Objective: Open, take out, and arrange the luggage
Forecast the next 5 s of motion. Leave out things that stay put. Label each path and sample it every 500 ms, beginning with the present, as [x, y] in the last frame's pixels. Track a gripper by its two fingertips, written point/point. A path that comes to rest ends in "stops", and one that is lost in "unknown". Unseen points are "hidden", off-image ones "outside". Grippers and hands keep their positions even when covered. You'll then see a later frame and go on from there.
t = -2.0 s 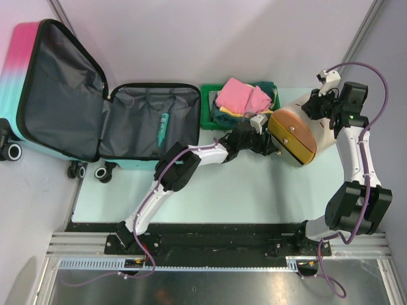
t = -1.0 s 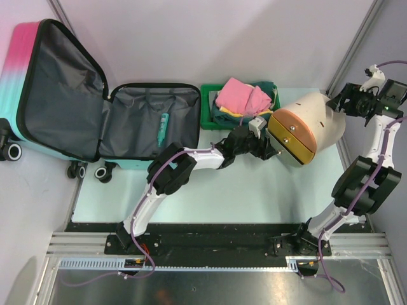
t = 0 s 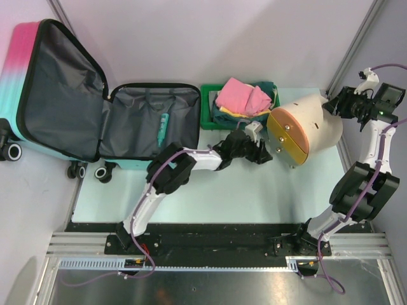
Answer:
yellow drawer with metal knob: [292, 136] [289, 137] [289, 137] [291, 137] [291, 137] [291, 137] [291, 137] [291, 137] [289, 137] [284, 139] [277, 142]
robot's left gripper: [263, 152]/[272, 157] [269, 131]/[278, 138] [273, 140]/[280, 144] [278, 140]/[283, 142] [270, 147]/[270, 147] [268, 137]/[274, 140] [276, 139]/[282, 142] [279, 137]/[284, 139] [281, 138]/[283, 138] [271, 141]/[272, 142] [261, 144]/[262, 145]

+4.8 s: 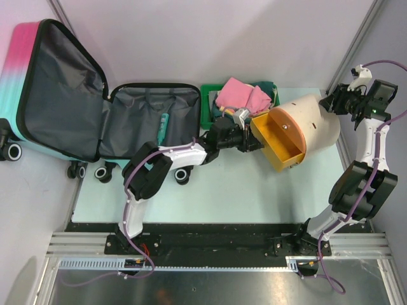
teal tube: [163, 129] [163, 129] [163, 129] [163, 129] [163, 129] [163, 128] [182, 120] [204, 127] [214, 143] [220, 144] [247, 132]
robot's left gripper: [261, 144]/[263, 144] [256, 147]/[257, 147] [220, 138]/[233, 141] [157, 122]/[172, 120] [156, 129]/[167, 128] [161, 129]/[166, 128] [172, 109]/[176, 109] [212, 133]/[214, 134] [219, 141]/[221, 142] [218, 136]/[223, 139] [182, 78]/[195, 80]
robot's right gripper: [319, 103]/[327, 103] [319, 103]/[327, 103] [319, 103]/[327, 103] [315, 105]/[328, 105] [316, 107]/[330, 109] [317, 106]/[332, 108] [305, 89]/[322, 84] [231, 141]/[230, 120] [227, 146]/[221, 129] [227, 140]/[227, 139] [258, 130]/[260, 126]

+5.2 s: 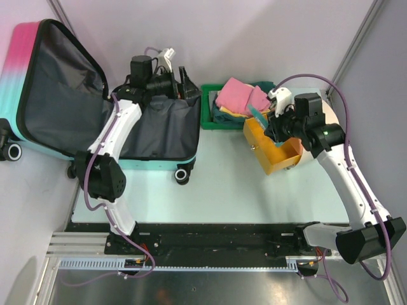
yellow drawer with metal knob: [272, 144] [272, 144] [272, 144] [272, 144] [272, 144] [280, 142] [288, 139] [293, 135] [293, 135] [295, 135] [300, 135]
teal tube: [266, 125] [267, 131] [271, 137] [272, 140] [273, 140] [280, 136] [286, 133] hidden hidden hidden hidden
robot's left gripper: [189, 91]/[202, 91] [191, 101]/[204, 101] [184, 101]/[202, 106] [198, 112]/[210, 127] [235, 138]/[241, 153] [255, 135]/[262, 149] [276, 133]/[284, 148] [277, 131]/[286, 145] [242, 116]/[252, 131] [230, 123]/[240, 135] [227, 122]/[238, 134]
robot's right gripper: [267, 131]/[271, 129] [267, 136]/[272, 135] [265, 139]/[278, 136] [264, 121]/[286, 111] [323, 103]/[345, 105] [318, 108]/[332, 113] [320, 109]/[331, 113] [320, 106]/[333, 111] [323, 103]/[341, 107] [291, 142]/[312, 137] [318, 148]/[327, 145]

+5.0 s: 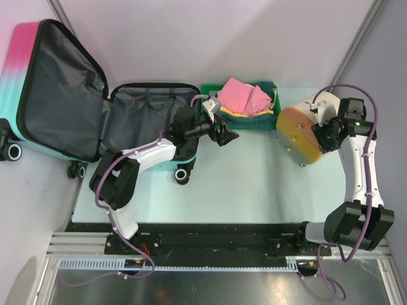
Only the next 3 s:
cream rounded drawer cabinet: [311, 128] [315, 117] [312, 103] [307, 93] [306, 89] stops
yellow drawer with metal knob: [300, 135] [305, 128] [310, 115] [307, 106] [307, 102] stops
robot's left gripper: [227, 122]/[238, 134] [227, 121]/[238, 134] [227, 121]/[237, 134] [227, 118]/[238, 130] [221, 116]/[233, 126] [179, 108]/[195, 116] [159, 136]/[176, 144]
robot's right gripper: [321, 148]/[330, 144] [329, 137]/[336, 128] [337, 118]/[343, 108] [335, 103]/[340, 94] [327, 105]/[342, 90] [324, 85]/[349, 73] [246, 145]/[261, 133]

